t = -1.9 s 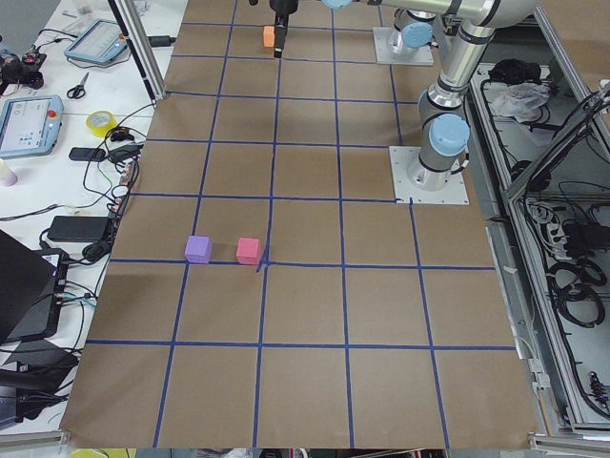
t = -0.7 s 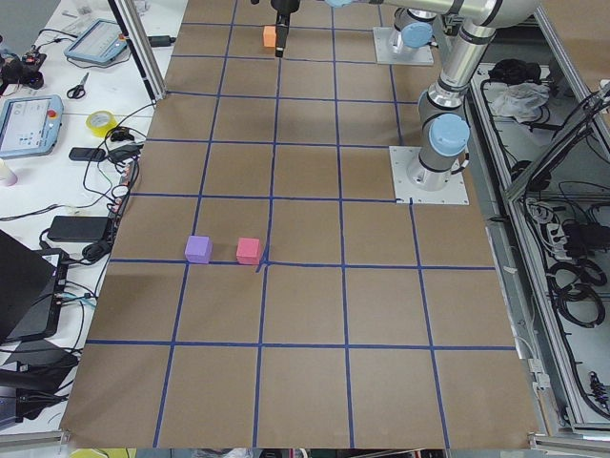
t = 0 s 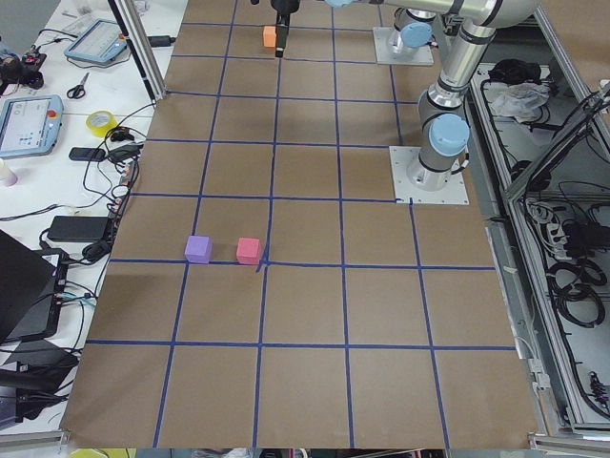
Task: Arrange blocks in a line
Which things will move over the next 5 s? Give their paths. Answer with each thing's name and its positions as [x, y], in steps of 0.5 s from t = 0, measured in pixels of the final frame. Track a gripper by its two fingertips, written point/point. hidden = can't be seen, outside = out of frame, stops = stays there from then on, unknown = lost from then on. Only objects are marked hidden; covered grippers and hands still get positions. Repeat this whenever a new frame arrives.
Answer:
orange block: [270, 36] [270, 36] [270, 36] [270, 36] [270, 36] [271, 36] [270, 32] [268, 29] [262, 38] [255, 66] [257, 87]
robot's right gripper: outside outside [278, 8]/outside [266, 27]/[265, 15] [266, 37]/[266, 26] [270, 44]/[270, 32] [272, 44]/[271, 37] [267, 35]/[268, 28] [260, 47]/[262, 40] [253, 78]/[254, 70] [255, 98]/[256, 90]

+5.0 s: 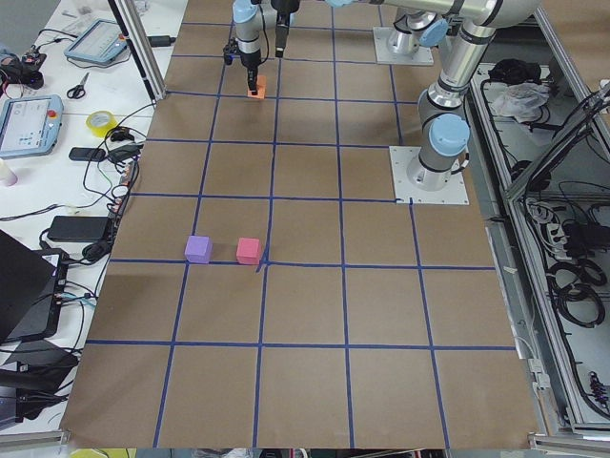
orange block: [256, 87] [259, 95] [258, 98] stops
robot's left gripper: [279, 58]/[280, 39] [279, 58]/[281, 40] [279, 58]/[281, 40] [279, 59]/[281, 41] [281, 66]/[283, 47] [277, 80]/[278, 61] [257, 97]/[258, 79] [243, 98]/[246, 82] [243, 98]/[245, 83] [250, 104]/[251, 90] [255, 107]/[257, 93]
robot's right gripper: [255, 98]/[256, 89] [258, 106]/[259, 98] [254, 108]/[256, 96] [252, 98]/[255, 83] [253, 57]/[257, 43] [266, 19]/[269, 6] [286, 13]/outside [281, 8]/outside [287, 3]/outside outside outside

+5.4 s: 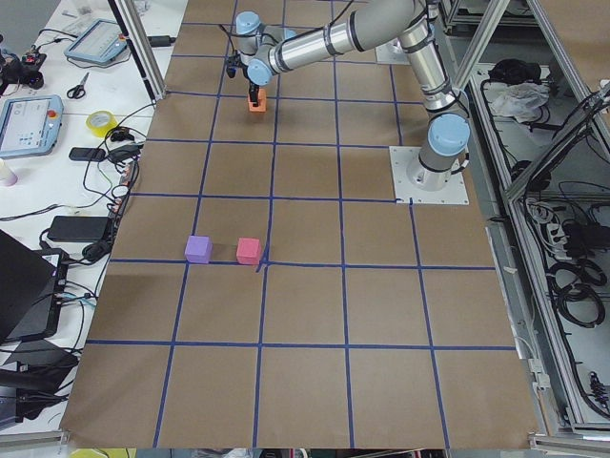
orange block: [257, 100] [247, 111] [237, 121] [227, 155] [220, 195] [220, 212] [220, 230] [220, 242] [221, 244] stops
robot's left gripper: [256, 107]/[257, 94] [255, 104]/[255, 96] [240, 119]/[240, 110] [224, 158]/[225, 148] [214, 216]/[218, 203] [210, 236]/[214, 222] [214, 243]/[217, 229] [217, 248]/[219, 234] [217, 250]/[220, 237] [218, 254]/[221, 240] [220, 257]/[222, 243]

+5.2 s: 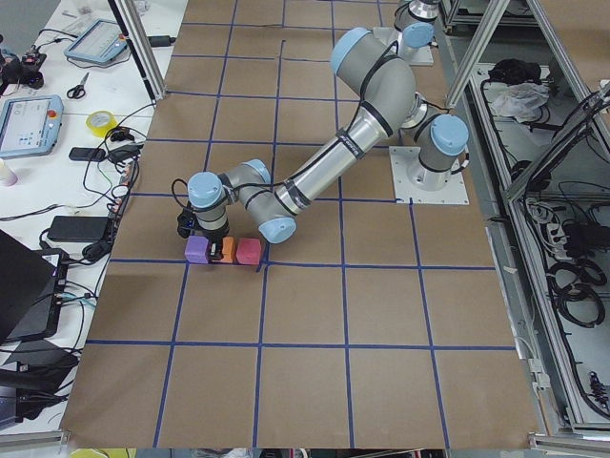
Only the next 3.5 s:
robot's left gripper: [220, 257]/[223, 243] [220, 257]/[222, 244] [221, 258]/[224, 244] [218, 258]/[223, 233] [225, 225]/[231, 199] [266, 175]/[269, 147] [282, 140]/[283, 115] [273, 96]/[273, 75]

